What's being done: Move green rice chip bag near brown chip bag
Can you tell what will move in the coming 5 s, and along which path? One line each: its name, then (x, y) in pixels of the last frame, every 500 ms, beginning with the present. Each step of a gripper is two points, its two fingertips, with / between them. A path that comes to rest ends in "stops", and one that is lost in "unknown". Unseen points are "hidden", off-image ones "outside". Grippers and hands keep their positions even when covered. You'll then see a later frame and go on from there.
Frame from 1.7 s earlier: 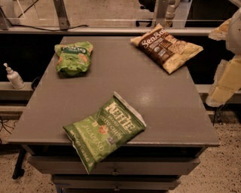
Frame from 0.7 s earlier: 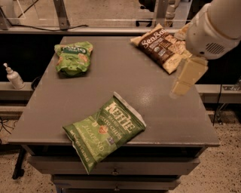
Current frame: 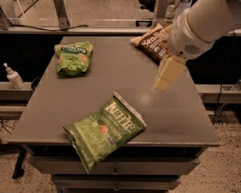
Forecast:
robot gripper: (157, 90)/(159, 35) (143, 86)/(149, 32) (122, 80)/(133, 31) (98, 73)/(113, 31) (73, 67)/(94, 30) (60, 68)/(83, 33) (56, 68)/(79, 37) (58, 69)/(79, 41) (63, 71)/(83, 47) (74, 62)/(82, 51) (78, 62)/(82, 54)

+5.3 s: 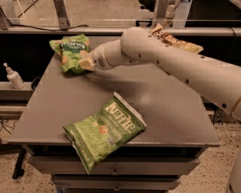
green rice chip bag: (72, 54) (74, 56) (82, 60) (106, 58) (116, 68) stops
robot gripper: (79, 63)/(83, 56) (82, 61)/(86, 54) (92, 55)/(94, 50) (116, 40)/(119, 36) (136, 40)/(139, 36) (135, 45)/(139, 39) (119, 52)/(127, 43) (110, 67)/(127, 46) (100, 83)/(128, 49) (103, 86)/(128, 55) (110, 86)/(130, 63)

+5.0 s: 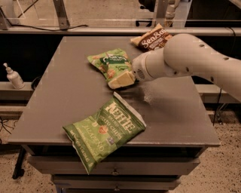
green rice chip bag: (116, 68) (119, 65) (124, 62) (129, 64) (135, 66) (144, 68) (147, 69) (149, 68) (151, 68) stops
robot gripper: (110, 86)/(130, 63) (117, 82)/(134, 64) (124, 76)/(136, 63) (127, 75)/(139, 62) (133, 75)/(145, 62) (143, 78)/(156, 64) (152, 81)/(163, 65) (156, 82)/(165, 65) (157, 91)/(172, 58) (166, 94)/(184, 50) (181, 88)/(202, 37)

